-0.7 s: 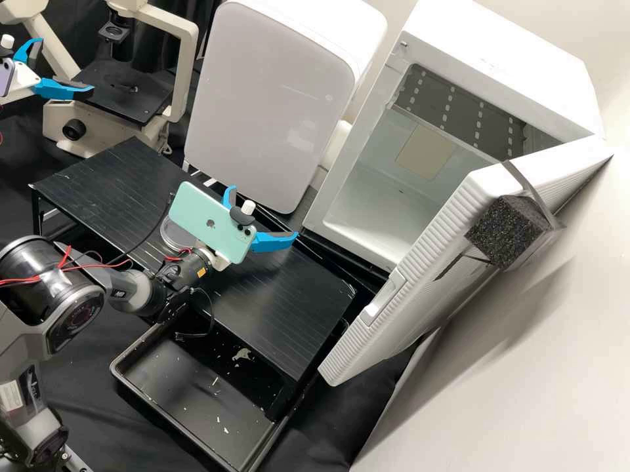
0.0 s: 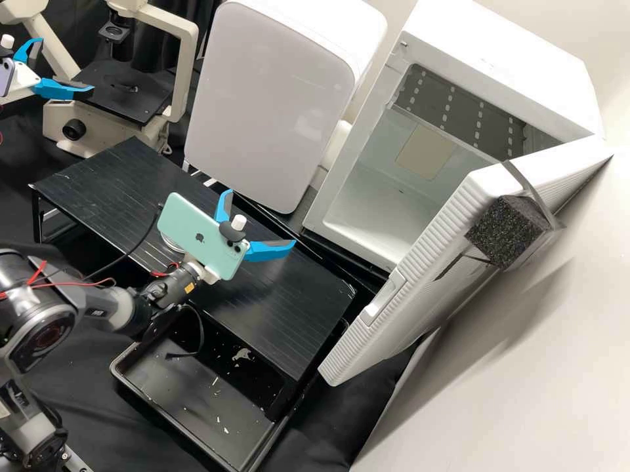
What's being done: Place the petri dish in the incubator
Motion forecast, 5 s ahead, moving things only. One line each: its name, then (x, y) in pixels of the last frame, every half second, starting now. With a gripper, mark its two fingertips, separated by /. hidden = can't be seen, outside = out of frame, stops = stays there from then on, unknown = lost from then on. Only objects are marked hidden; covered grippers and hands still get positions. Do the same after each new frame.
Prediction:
clear petri dish: (187, 231) (187, 231) (187, 231) (187, 231) (187, 231) (187, 231) (185, 229) (181, 226) (189, 230) (241, 242) (319, 244)
robot's right gripper: (292, 243)/(229, 191) (241, 234)/(164, 187) (223, 236)/(145, 196) (221, 240)/(145, 207) (227, 240)/(151, 209) (217, 235)/(162, 212) (213, 231)/(158, 209) (212, 232)/(157, 211) (213, 233)/(157, 211) (278, 257)/(230, 225) (352, 265)/(308, 223)

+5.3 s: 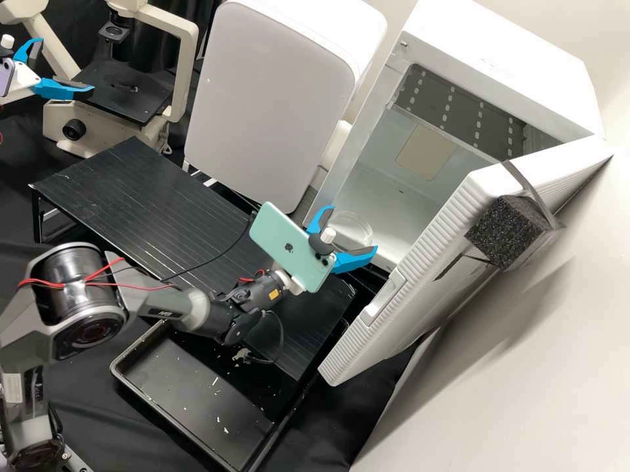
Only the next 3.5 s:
clear petri dish: (348, 233) (372, 232) (382, 226) stops
robot's right gripper: (376, 251)/(335, 210) (406, 252)/(368, 212) (411, 243)/(372, 207) (417, 252)/(363, 203) (417, 252)/(364, 202) (409, 259)/(357, 206) (393, 281)/(339, 220) (319, 302)/(268, 232)

